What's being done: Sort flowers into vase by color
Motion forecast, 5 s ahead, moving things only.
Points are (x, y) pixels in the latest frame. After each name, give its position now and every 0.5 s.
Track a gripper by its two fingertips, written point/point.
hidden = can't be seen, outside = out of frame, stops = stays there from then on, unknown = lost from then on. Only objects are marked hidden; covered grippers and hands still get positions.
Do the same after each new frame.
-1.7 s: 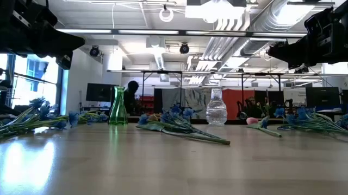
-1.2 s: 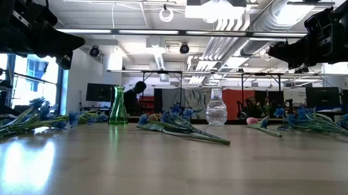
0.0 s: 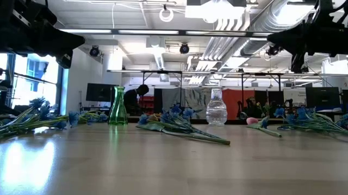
pink tulip: (262, 127) (262, 127) (262, 127) (261, 127) (259, 127) (257, 126) (255, 125) (241, 87) (224, 40) (219, 37) (217, 45)
robot's left gripper: (85, 41)/(85, 41) (88, 41)/(88, 41) (90, 42)/(90, 42) (89, 44)/(89, 44) (89, 45)/(89, 45) (90, 49)/(90, 49) stops
robot's right gripper: (267, 39)/(267, 39) (255, 62)/(255, 62) (253, 113)/(264, 116) (256, 130)/(260, 130) (253, 118)/(255, 118) (252, 129)/(263, 128) (253, 129)/(257, 128) (241, 99)/(242, 99) (209, 21)/(209, 21) (221, 26)/(221, 26) (213, 40)/(214, 40)

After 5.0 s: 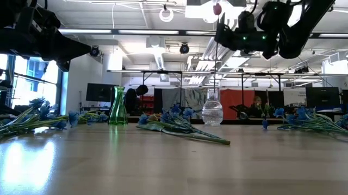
pink tulip: (217, 45) (214, 72) (207, 76) stops
blue flower bunch: (87, 118) (87, 118) (87, 118) (87, 118) (87, 118) (87, 118) (87, 118) (97, 93) (108, 68) (120, 37) (134, 28)
robot's left gripper: (92, 50)/(92, 50) (92, 50)/(92, 50) (93, 47)/(93, 47) (99, 44)/(99, 44) (97, 78)/(97, 78) (71, 104)/(78, 105) (75, 118)/(85, 119) (76, 122)/(80, 122) (87, 97)/(87, 97) (123, 38)/(123, 37) (135, 40)/(135, 40)
robot's right gripper: (213, 40)/(214, 40) (211, 56)/(217, 58) (227, 39)/(234, 45) (219, 53)/(223, 57) (213, 89)/(217, 91) (208, 95)/(212, 96) (206, 92)/(210, 93) stops

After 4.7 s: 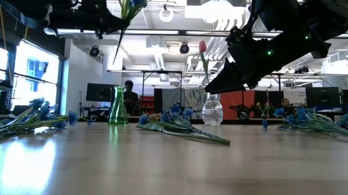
blue flower bunch: (128, 15) (137, 37) (134, 48) (132, 61) (127, 68) (126, 70) (129, 75) stops
robot's left gripper: (130, 25)/(130, 25) (135, 45)/(135, 45) (133, 54)/(133, 54) (132, 53)/(134, 52) (121, 49)/(124, 48) (102, 58)/(106, 58) (99, 73)/(104, 71) (107, 68)/(105, 64) (110, 57)/(105, 52) (115, 66)/(111, 62) (118, 68)/(113, 64)
robot's right gripper: (205, 91)/(209, 93) (205, 91)/(209, 93) (204, 90)/(209, 92) (204, 89)/(209, 91) (204, 89)/(209, 91) (204, 89)/(209, 91) (204, 88)/(208, 91) (204, 71)/(206, 77) (295, 93)/(302, 99) outside outside

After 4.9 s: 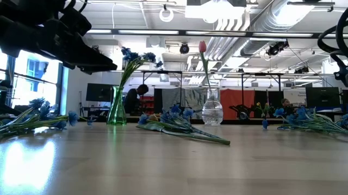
pink tulip: hidden hidden hidden (306, 54) (268, 46) (230, 39) (215, 32) (214, 37) (212, 58) (209, 75) (207, 75)
robot's right gripper: outside outside outside (289, 56)/(289, 56) (219, 9)/(219, 9) (221, 21)/(221, 21) (212, 25)/(212, 25) (211, 22)/(211, 22) (207, 45)/(208, 45) (216, 56)/(223, 56) (223, 59)/(229, 62)

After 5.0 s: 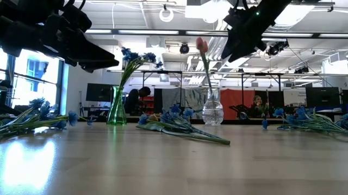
blue flower bunch: (178, 123) (178, 123) (178, 123) (178, 123) (182, 124) (201, 123) (210, 93) (194, 10) (169, 3) (173, 4) (173, 5)
robot's left gripper: (119, 63)/(116, 58) (121, 57)/(118, 52) (123, 57)/(120, 50) (111, 61)/(110, 55) (111, 62)/(111, 56) (111, 63)/(111, 58) (111, 74)/(110, 70) (142, 60)/(139, 59) (180, 29)/(178, 25) (181, 5)/outside (180, 13)/(180, 13)
robot's right gripper: (223, 59)/(229, 62) (209, 110)/(217, 108) (191, 112)/(201, 114) (184, 111)/(198, 115) (185, 132)/(195, 133) (214, 129)/(214, 129) (217, 97)/(217, 97) (188, 9)/(188, 10) outside outside outside

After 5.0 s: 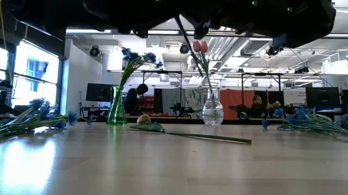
blue flower bunch: (173, 5) (148, 11) (123, 16) (105, 25) (112, 39) (117, 58) (121, 67) stops
peach pink tulip: (181, 132) (181, 132) (181, 132) (181, 132) (181, 132) (181, 132) (181, 132) (181, 132) (180, 132) (181, 131) (188, 128)
robot's left gripper: (180, 13)/(180, 13) (136, 82)/(136, 82) (110, 61)/(110, 61) (111, 45)/(111, 45) (117, 63)/(117, 63) (117, 66)/(120, 66) (111, 64)/(114, 64) (102, 45)/(105, 42) (100, 31)/(100, 25) (96, 63)/(96, 58) (96, 73)/(96, 68)
robot's right gripper: outside outside (169, 32)/(171, 39) (158, 29)/(161, 38) (157, 30)/(160, 40) (157, 31)/(160, 40) (157, 38)/(160, 47) (173, 66)/(178, 71) (156, 108)/(168, 108) (157, 134)/(161, 134) (176, 117)/(176, 117)

